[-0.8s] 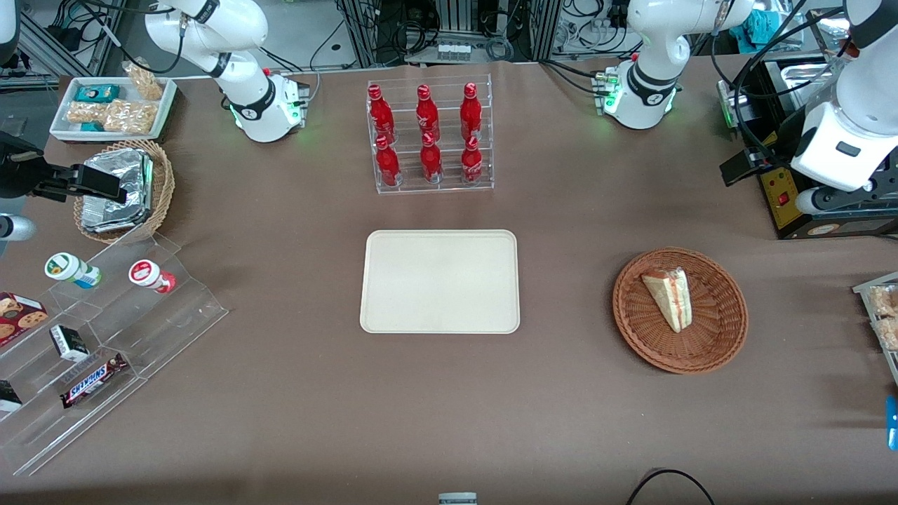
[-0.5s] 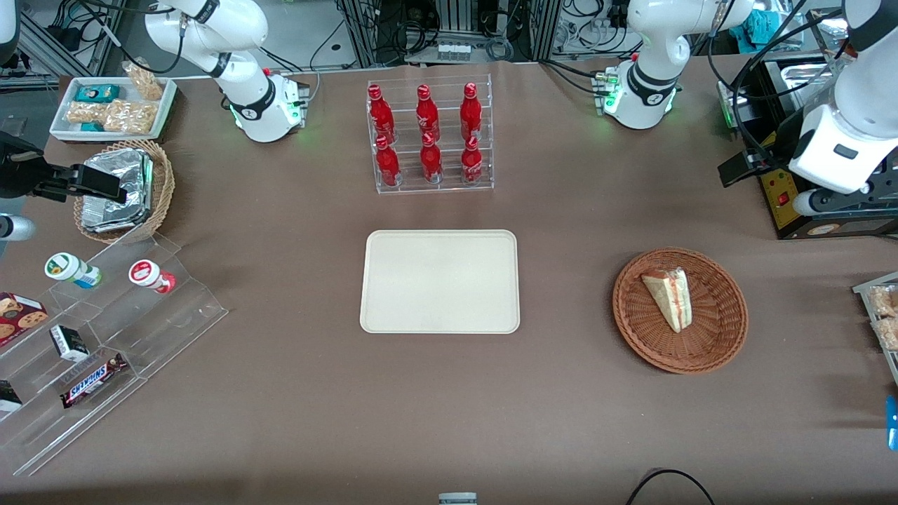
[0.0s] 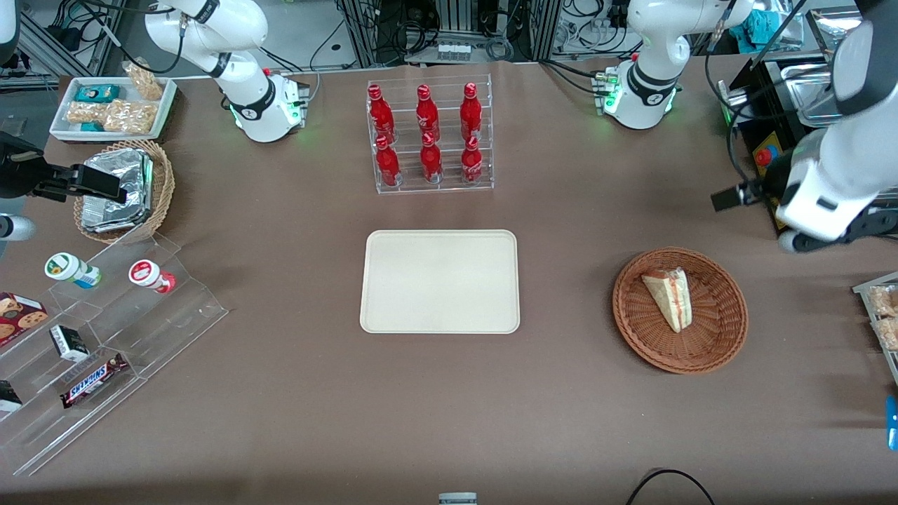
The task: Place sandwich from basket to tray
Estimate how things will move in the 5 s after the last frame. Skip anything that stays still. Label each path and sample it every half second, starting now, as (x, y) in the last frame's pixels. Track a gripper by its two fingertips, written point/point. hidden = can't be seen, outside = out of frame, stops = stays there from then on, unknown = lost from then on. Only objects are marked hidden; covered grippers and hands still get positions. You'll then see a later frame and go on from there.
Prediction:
wrapped triangular sandwich: (671, 297) (671, 297) (671, 297) (671, 297) (671, 297) (672, 303) (650, 305) (549, 286) (480, 284) (455, 286) (449, 284)
gripper: (717, 204)/(770, 188) (691, 259)/(734, 244) (670, 282)/(705, 265) (656, 290)/(689, 274) (651, 292)/(682, 277) (660, 289)/(670, 283) (654, 293)/(661, 290) (542, 256)/(548, 256) (466, 260)/(472, 259) (448, 265)/(455, 264) (443, 267)/(454, 266)

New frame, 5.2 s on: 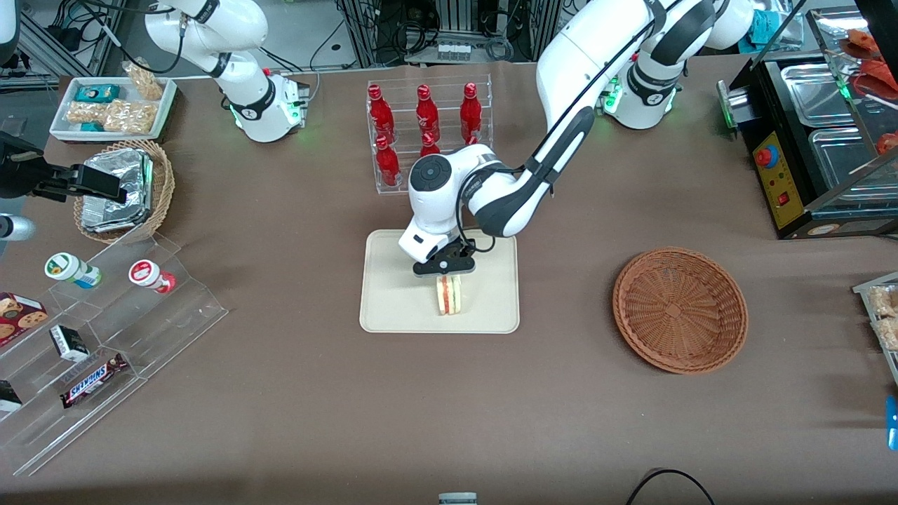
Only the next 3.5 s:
gripper: (440, 268)/(455, 266) (427, 270)/(465, 265) (474, 270)/(518, 260) (613, 217)/(665, 208) (722, 161)/(779, 151) (731, 145)/(791, 135) (731, 139)/(791, 129) (730, 156)/(786, 145)

